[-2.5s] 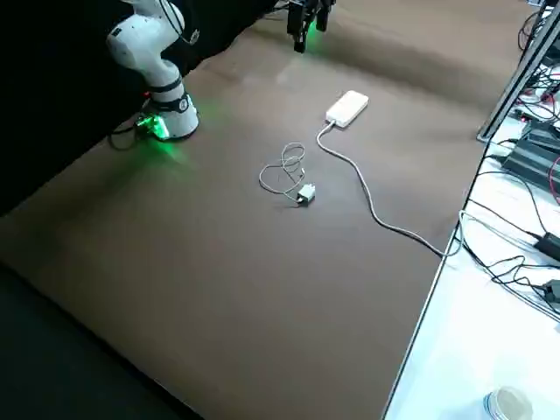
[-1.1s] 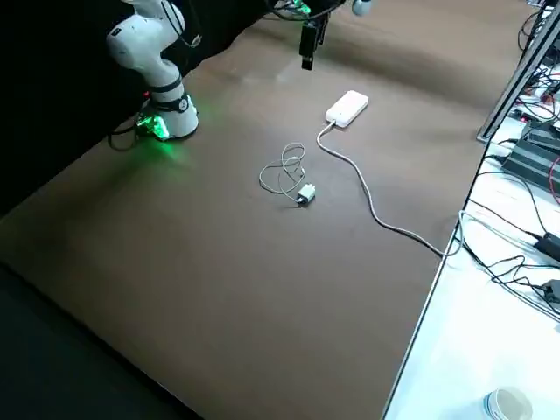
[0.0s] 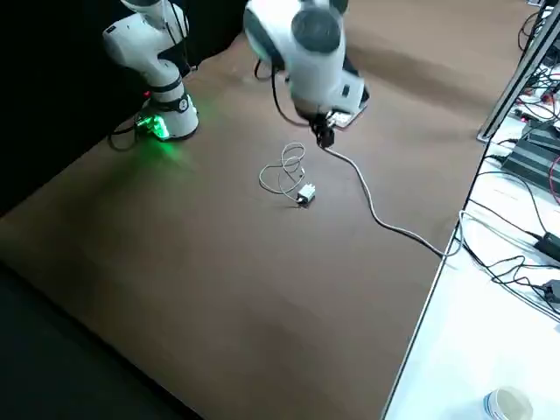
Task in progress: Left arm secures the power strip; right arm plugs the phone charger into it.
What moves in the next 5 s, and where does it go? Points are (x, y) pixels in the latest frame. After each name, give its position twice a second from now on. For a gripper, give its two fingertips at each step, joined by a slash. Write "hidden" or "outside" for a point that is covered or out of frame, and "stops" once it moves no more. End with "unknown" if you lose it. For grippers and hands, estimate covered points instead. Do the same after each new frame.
robot's left gripper: outside (412, 13)/(414, 15) (393, 36)/(393, 37) (380, 61)/(380, 61) (369, 74)/(369, 74) (353, 85)/(354, 85) (357, 93)/(357, 93) stops
robot's right gripper: (320, 146)/(302, 117) (323, 159)/(297, 140) (317, 175)/(291, 160) (314, 181)/(289, 169) (316, 187)/(292, 175) (315, 193)/(292, 180) (315, 196)/(293, 183) (317, 196)/(294, 183) (317, 198)/(295, 185) (317, 197)/(297, 186) (317, 197)/(300, 187)

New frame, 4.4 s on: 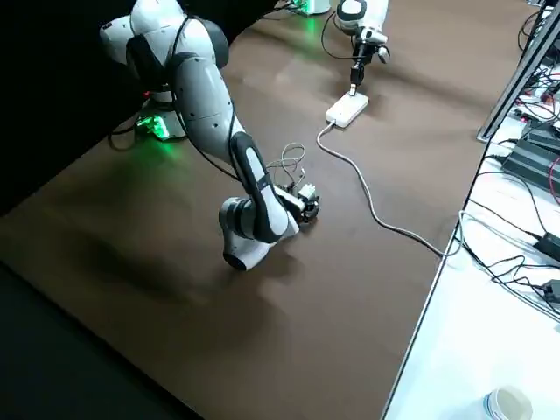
white phone charger with cable: (305, 193) (307, 193) (310, 193) (312, 191) (323, 162) (333, 133) (343, 106) (344, 85) (330, 69) (317, 53) (316, 50)
robot's right gripper: (317, 198)/(295, 185) (317, 197)/(299, 187) (315, 195)/(304, 189) (321, 195)/(309, 187) (329, 172)/(317, 161) (341, 135)/(332, 121) (343, 114)/(341, 98) (350, 93)/(352, 78) (336, 69)/(341, 55) (307, 43)/(313, 33) (311, 59)/(317, 52)

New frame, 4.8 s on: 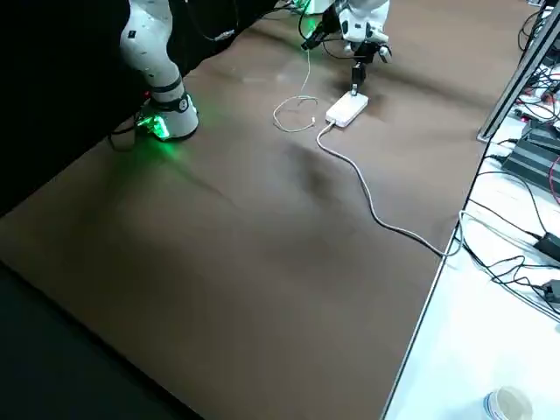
white phone charger with cable: (309, 43) (326, 59) (344, 76) (343, 83) (343, 89) (342, 95) (342, 97) (342, 99) stops
robot's right gripper: (305, 50)/(311, 41) (329, 74)/(336, 67) (342, 82)/(349, 75) (341, 90)/(349, 84) (340, 96)/(347, 90) (339, 99)/(346, 93) (340, 102)/(347, 97) stops

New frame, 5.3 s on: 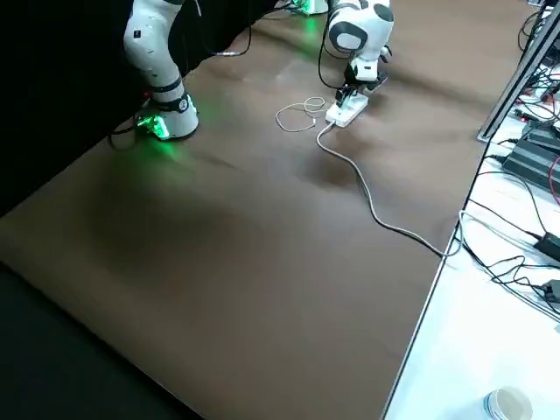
robot's left gripper: (354, 94)/(354, 94) (354, 94)/(354, 94) (354, 94)/(354, 94) (354, 94)/(354, 94) (354, 94)/(354, 94) (354, 94)/(354, 94) (356, 94)/(356, 94) (359, 86)/(359, 86) (383, 60)/(383, 60) (420, 17)/(420, 17) outside
robot's right gripper: (339, 105)/(346, 100) (339, 106)/(346, 100) (339, 106)/(346, 101) (339, 106)/(346, 101) (337, 107)/(347, 98) (345, 97)/(359, 87) (356, 98)/(374, 83) (343, 114)/(363, 93) (326, 82)/(347, 59) (309, 55)/(331, 33) (308, 50)/(330, 28)

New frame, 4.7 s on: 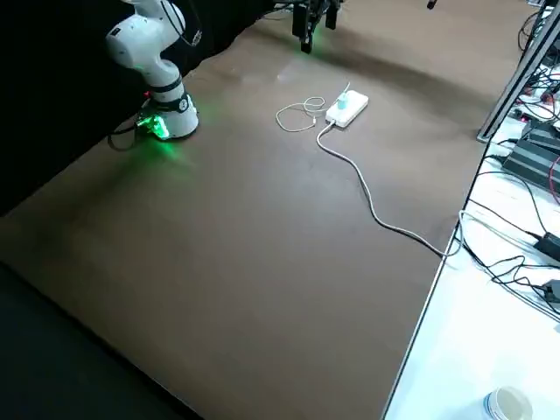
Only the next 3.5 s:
robot's left gripper: (428, 9)/(429, 9) outside outside outside outside outside outside outside

